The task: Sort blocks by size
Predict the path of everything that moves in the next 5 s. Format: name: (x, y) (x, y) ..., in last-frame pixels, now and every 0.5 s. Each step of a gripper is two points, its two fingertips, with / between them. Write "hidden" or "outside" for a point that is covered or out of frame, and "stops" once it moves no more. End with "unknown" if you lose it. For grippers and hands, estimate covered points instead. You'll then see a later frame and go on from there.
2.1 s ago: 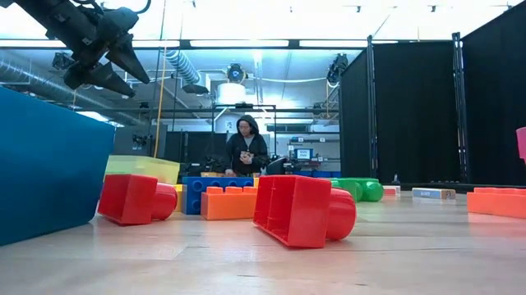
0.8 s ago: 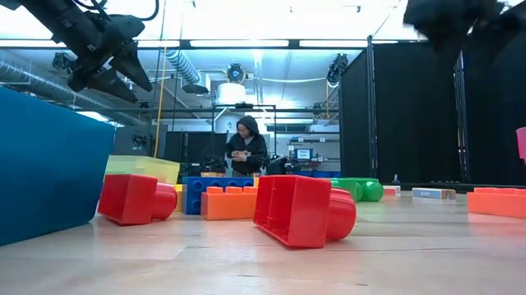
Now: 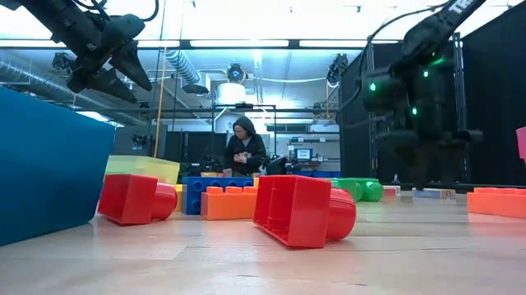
blue wooden block: (433, 193) (428, 193) (431, 184) (468, 111) hidden hidden hidden hidden hidden hidden hidden
robot's right gripper: (422, 195)/(450, 192) (430, 210)/(442, 208) (431, 195)/(443, 194) (458, 126)/(470, 134) outside outside outside outside (396, 141)/(412, 150) (400, 184)/(395, 180) (393, 202)/(387, 197)

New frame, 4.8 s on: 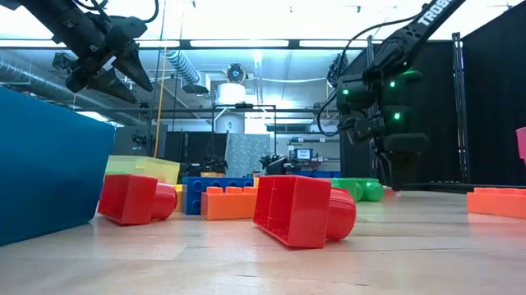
pink wooden block: (387, 192) (384, 192) (367, 155) (459, 63) hidden hidden hidden hidden hidden hidden hidden
robot's right gripper: (397, 195)/(390, 191) (397, 210)/(395, 208) (383, 164)/(384, 164) (491, 61)/(489, 73) outside outside outside outside (368, 29)/(386, 54) (381, 135)/(389, 135) (397, 187)/(401, 186)

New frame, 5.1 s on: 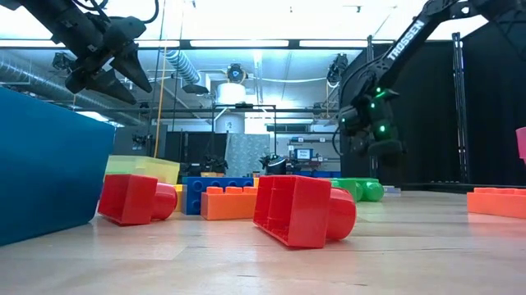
pale purple wooden block: (391, 189) (391, 189) (390, 189) (390, 189) (390, 189) (386, 189) (385, 189) (385, 189) (385, 189) (387, 189) (357, 147)
pink plastic bin: (522, 145) (522, 145) (522, 145) (522, 145) (522, 145) (516, 162) stops
robot's left gripper: (135, 104)/(151, 92) (135, 103)/(151, 92) (135, 103)/(151, 92) (135, 104)/(150, 93) (135, 104)/(150, 92) (135, 104)/(151, 92) (135, 104)/(151, 92) (135, 104)/(150, 92) (135, 104)/(151, 92) (137, 112)/(153, 103) (145, 109)/(161, 97)
robot's right gripper: (399, 192)/(403, 190) (401, 188)/(402, 188) (360, 163)/(360, 163) (367, 174)/(371, 175) (393, 195)/(395, 194) (395, 189)/(395, 189) (380, 172)/(380, 172) (369, 180)/(369, 179) (386, 195)/(385, 194) (397, 195)/(396, 195) (376, 162)/(376, 163)

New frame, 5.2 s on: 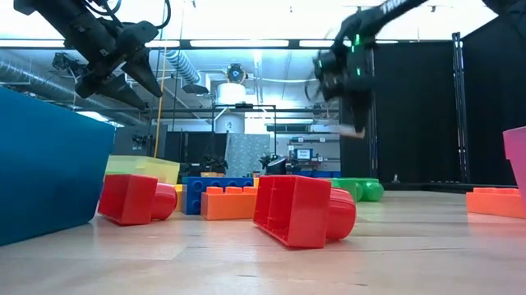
pale purple wooden block: (345, 130) (345, 81) hidden hidden hidden hidden hidden hidden hidden hidden hidden
long orange brick: (498, 202) (498, 202) (498, 202) (498, 202) (498, 202) (498, 202) (498, 202) (498, 202) (491, 198) (383, 140) hidden
robot's right gripper: (360, 137)/(360, 139) (379, 40)/(375, 48) outside outside outside (435, 93)/(452, 99) (451, 155)/(474, 156) (494, 204)/(524, 206) (507, 226)/(520, 226) (356, 149)/(367, 155) (227, 48)/(235, 62)

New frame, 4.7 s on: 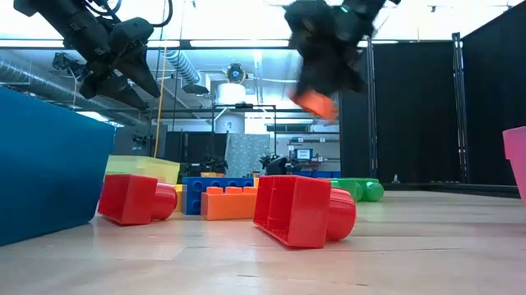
blue brick: (218, 196) (218, 196) (218, 196) (218, 196) (218, 196) (218, 196) (218, 196) (229, 197) (234, 197) stops
robot's left gripper: (146, 110)/(159, 97) (145, 110)/(159, 97) (145, 110)/(158, 98) (145, 110)/(159, 97) (145, 110)/(159, 97) (134, 116)/(150, 107) stops
robot's right gripper: (297, 102)/(307, 112) (167, 30)/(175, 45) outside outside outside (161, 103)/(152, 120) (200, 192)/(188, 193) (212, 190)/(198, 193) (191, 170)/(183, 171) (205, 122)/(186, 128) (211, 171)/(183, 168)

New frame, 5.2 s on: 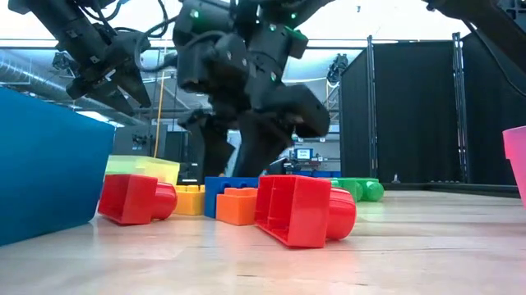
blue brick: (238, 197) (240, 197) (240, 197) (240, 197) (240, 197) (240, 197) (240, 197) (240, 197) (241, 197) (158, 103) (54, 28)
short orange brick: (241, 206) (242, 206) (242, 206) (242, 206) (242, 206) (242, 206) (242, 206) (247, 207) (255, 208) stops
large red block: (304, 211) (304, 211) (304, 211) (304, 211) (304, 211) (304, 211) (304, 211) (310, 211) (319, 213) stops
robot's right gripper: (227, 193)/(196, 189) (210, 215)/(189, 207) (186, 183)/(174, 176) outside outside (6, 41)/(26, 52) (246, 105)/(223, 120) (257, 179)/(228, 182) (256, 201)/(246, 201) (196, 134)/(191, 136) outside/(21, 3)

